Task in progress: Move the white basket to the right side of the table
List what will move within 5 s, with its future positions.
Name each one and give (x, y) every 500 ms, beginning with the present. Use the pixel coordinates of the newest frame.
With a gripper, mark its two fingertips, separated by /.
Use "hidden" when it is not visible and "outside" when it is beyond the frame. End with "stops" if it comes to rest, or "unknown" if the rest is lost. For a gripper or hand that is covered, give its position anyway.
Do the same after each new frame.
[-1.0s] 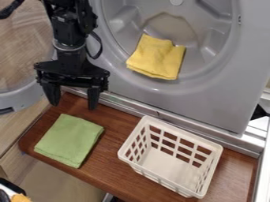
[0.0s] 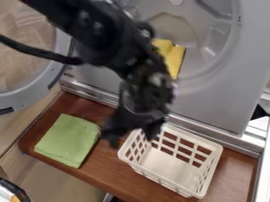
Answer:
white plastic basket: (170, 157) (170, 157) (170, 157) (173, 158) (179, 162) (192, 163) (210, 162) (220, 157) (224, 154) (223, 155) (223, 156)
black robot gripper: (114, 148)/(151, 140) (131, 174)/(160, 156) (132, 192)/(158, 170) (140, 181)/(153, 170) (147, 175)/(154, 168) (163, 174)/(170, 167) (184, 174)/(190, 166) (201, 175)/(206, 166) (207, 176)/(214, 165) (190, 165)/(205, 152) (172, 154)/(197, 138)

